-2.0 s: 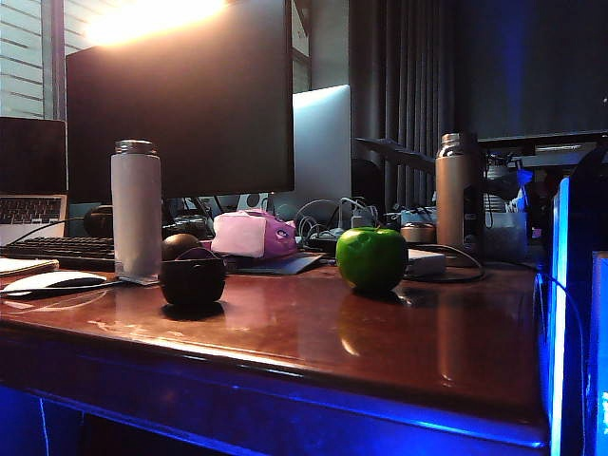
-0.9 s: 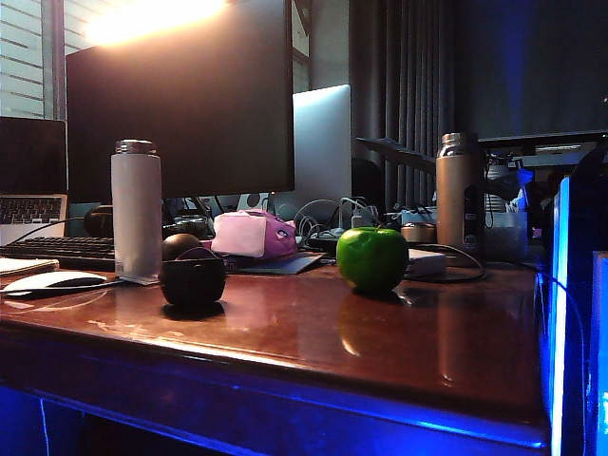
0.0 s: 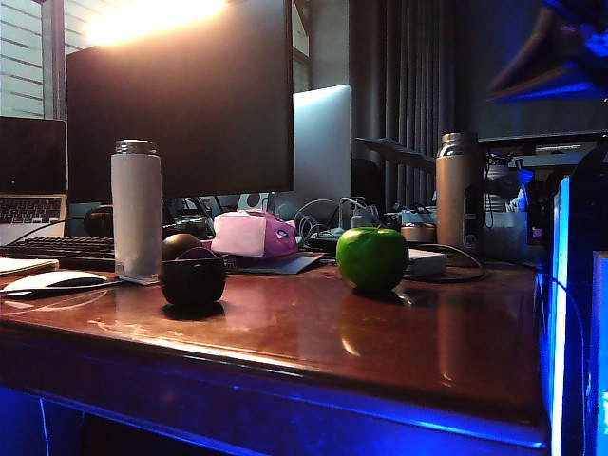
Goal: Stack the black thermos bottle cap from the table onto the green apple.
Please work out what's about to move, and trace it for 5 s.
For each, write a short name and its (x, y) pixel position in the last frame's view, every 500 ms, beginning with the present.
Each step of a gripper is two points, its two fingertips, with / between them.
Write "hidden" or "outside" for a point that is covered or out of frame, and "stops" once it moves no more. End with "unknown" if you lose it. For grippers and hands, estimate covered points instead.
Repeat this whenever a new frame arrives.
black thermos bottle cap: (192, 281) (192, 281) (192, 281) (192, 281) (192, 281) (192, 281) (192, 281) (194, 279) (207, 253) (252, 155) (321, 115)
robot's right gripper: (502, 92)/(503, 93) (366, 121)/(400, 138) (243, 183)/(295, 193) (161, 220)/(221, 226) (157, 259)/(222, 254) (152, 272)/(217, 266) (153, 296)/(220, 286) (161, 290)/(214, 282) (166, 266)/(213, 260) (204, 150)/(249, 150) (297, 122)/(336, 120)

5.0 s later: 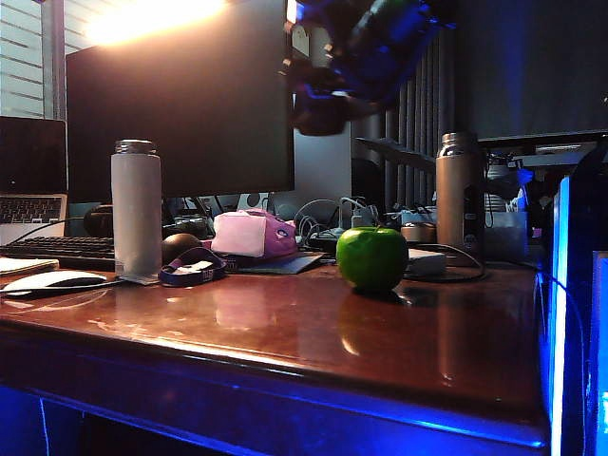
black thermos bottle cap: (320, 115) (341, 133) (370, 146) (387, 153) (379, 181) (379, 191) (375, 205) (373, 208) stops
robot's right gripper: (297, 121)/(335, 119) (319, 145)/(355, 142) (353, 149)/(385, 150) (362, 158)/(392, 160) (354, 190)/(383, 193) (354, 195)/(382, 199) (352, 213)/(380, 215) (349, 213)/(376, 215) (350, 215)/(377, 217) (352, 219)/(378, 218) (353, 233)/(389, 232)

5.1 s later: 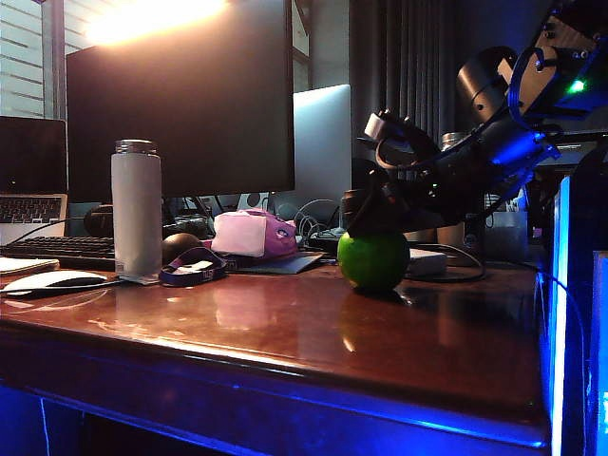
robot's right gripper: (353, 233)/(389, 232) (353, 229)/(389, 228) (353, 221)/(390, 221) (359, 204)/(396, 204) (369, 172)/(408, 174) (422, 72)/(440, 73) outside outside outside outside outside

